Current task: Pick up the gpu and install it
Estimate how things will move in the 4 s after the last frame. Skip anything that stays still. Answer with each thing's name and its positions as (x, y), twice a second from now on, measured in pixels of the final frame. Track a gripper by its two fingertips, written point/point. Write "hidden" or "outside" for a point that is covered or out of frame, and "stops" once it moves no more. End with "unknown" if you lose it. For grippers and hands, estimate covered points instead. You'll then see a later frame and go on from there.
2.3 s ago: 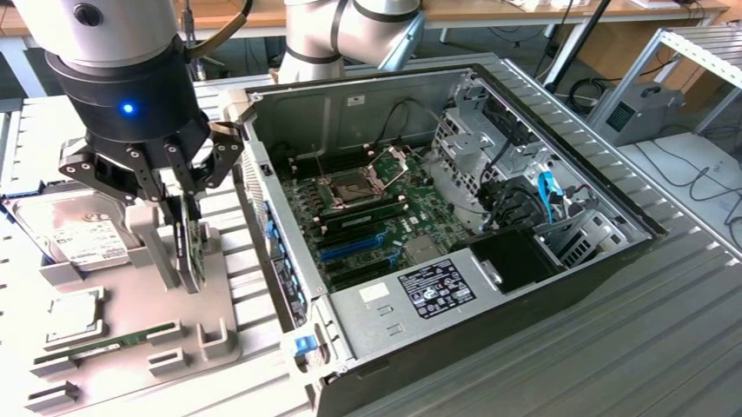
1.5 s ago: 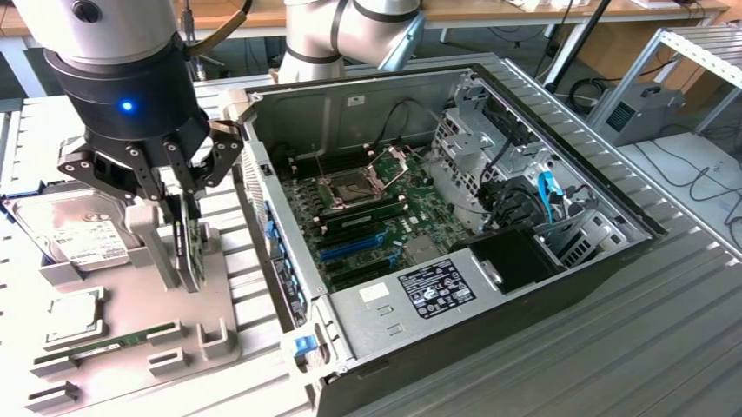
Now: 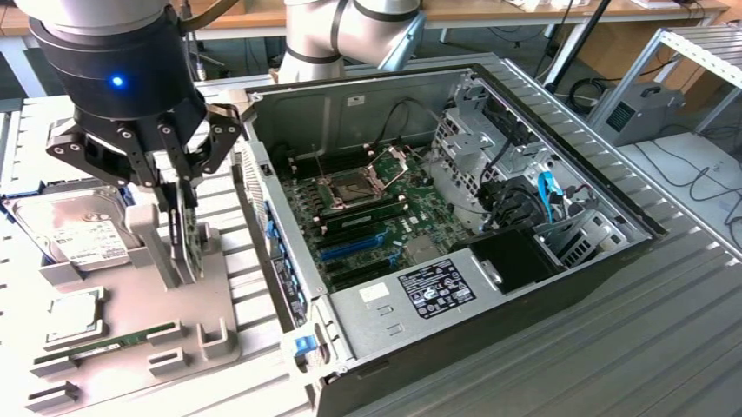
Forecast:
graphics card: (184, 229) (183, 226) (182, 224) (181, 221) (181, 218) (180, 217) stops
black two-finger gripper: (167, 211)/(191, 206) (166, 208)/(190, 203) (164, 204)/(189, 200) (163, 201)/(188, 197) (162, 199)/(188, 194) (162, 197)/(187, 192) stops

